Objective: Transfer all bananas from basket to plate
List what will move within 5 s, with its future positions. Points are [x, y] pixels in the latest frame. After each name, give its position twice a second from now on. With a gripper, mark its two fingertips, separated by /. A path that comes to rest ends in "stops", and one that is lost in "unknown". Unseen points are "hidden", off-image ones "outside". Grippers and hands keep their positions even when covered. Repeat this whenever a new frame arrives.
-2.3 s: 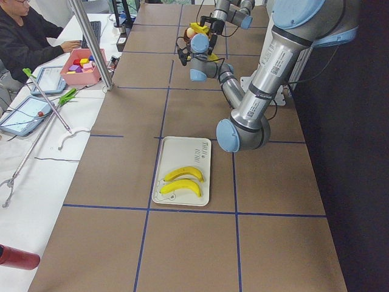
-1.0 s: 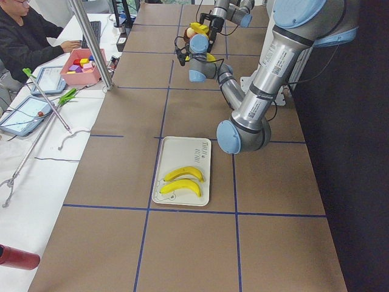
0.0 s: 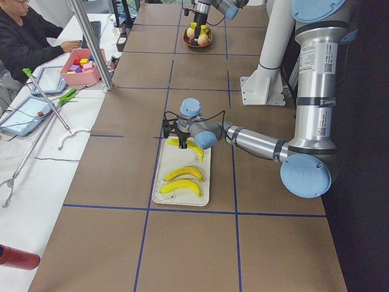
yellow banana: [188, 147] [188, 153] [187, 160] stops
robot's left gripper: [181, 146]/[180, 141] [182, 158]/[181, 151] [182, 156]/[180, 141] [179, 139]/[177, 124] [178, 133]/[175, 119] stops
robot's right gripper: [195, 45]/[195, 43] [193, 44]/[193, 41] [191, 42]/[191, 38] [193, 33]/[192, 29] [199, 22]/[198, 17] [203, 23]/[203, 20] [201, 26]/[201, 24] [203, 31]/[202, 28] [203, 33]/[202, 29] [202, 33]/[202, 31] [201, 30]/[201, 30]

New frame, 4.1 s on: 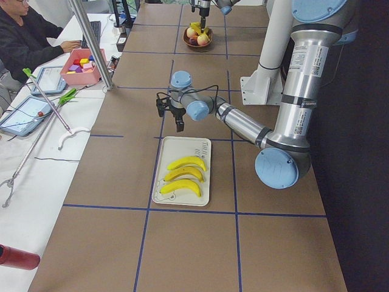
yellow banana: [198, 29] [198, 29] [197, 30] [197, 30] [197, 30] [196, 30] [196, 31] [196, 28] [195, 21] [195, 19] [200, 32]
robot's left gripper: [179, 131]/[175, 117] [179, 131]/[176, 118] [179, 131]/[176, 117] [179, 131]/[176, 117] [179, 131]/[176, 117] [179, 131]/[176, 117] [179, 131]/[176, 117] [179, 131]/[176, 117] [179, 130]/[176, 116] [179, 123]/[175, 109] [177, 105]/[173, 90]
robot's right gripper: [203, 33]/[202, 29] [202, 33]/[202, 32] [201, 29]/[201, 29] [200, 29]/[200, 28] [199, 32]/[199, 29] [199, 35]/[198, 31] [199, 36]/[198, 32] [198, 35]/[198, 33] [195, 25]/[195, 24] [190, 17]/[190, 17] [184, 32]/[183, 32]

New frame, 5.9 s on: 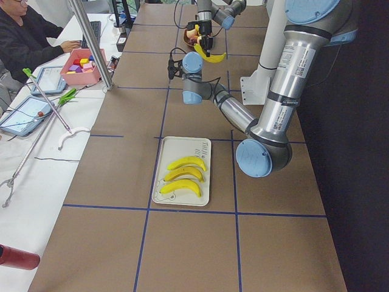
robot's left gripper: [188, 84]/[188, 67] [194, 66]/[193, 49] [197, 60]/[195, 43] [199, 59]/[198, 42] [200, 59]/[199, 42] [200, 59]/[198, 43] [200, 58]/[198, 42] [199, 56]/[198, 45] stops

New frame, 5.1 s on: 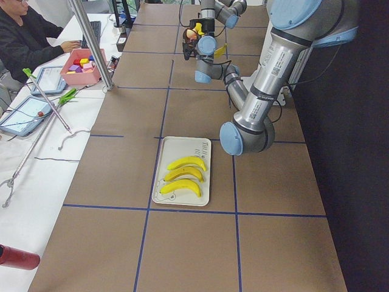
yellow banana: [215, 53] [213, 50] [210, 51] [206, 54] [201, 64] [197, 89] [192, 113] [190, 127] [189, 137] [188, 143] [186, 147]
robot's left gripper: [199, 55]/[198, 47] [197, 55]/[196, 48] [195, 55]/[194, 48] [193, 58]/[192, 51] [184, 67]/[183, 60] [179, 89]/[178, 81] [174, 119]/[173, 111] [172, 134]/[171, 127] [175, 143]/[174, 135] [177, 150]/[177, 143] [175, 153]/[176, 143]
robot's right gripper: [211, 53]/[207, 55] [211, 51]/[207, 53] [213, 46]/[209, 48] [209, 40]/[205, 43] [197, 28]/[194, 31] [184, 21]/[183, 23] [178, 15]/[179, 18] [177, 14]/[178, 16] stops

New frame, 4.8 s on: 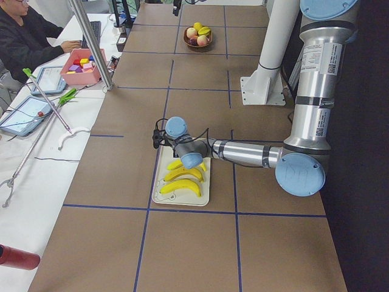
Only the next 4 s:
yellow banana: [188, 146] [184, 150] [181, 152] stops
robot's left gripper: [176, 152]/[176, 144] [173, 155]/[173, 139] [166, 159]/[168, 141] [149, 194]/[155, 173] [158, 233]/[164, 209] [172, 237]/[173, 212] [172, 222]/[173, 199] [177, 223]/[178, 199] [177, 223]/[178, 199]
robot's right gripper: [175, 14]/[176, 16] [173, 13]/[176, 15] [173, 12]/[174, 11] [175, 8]/[173, 4] outside outside outside outside outside

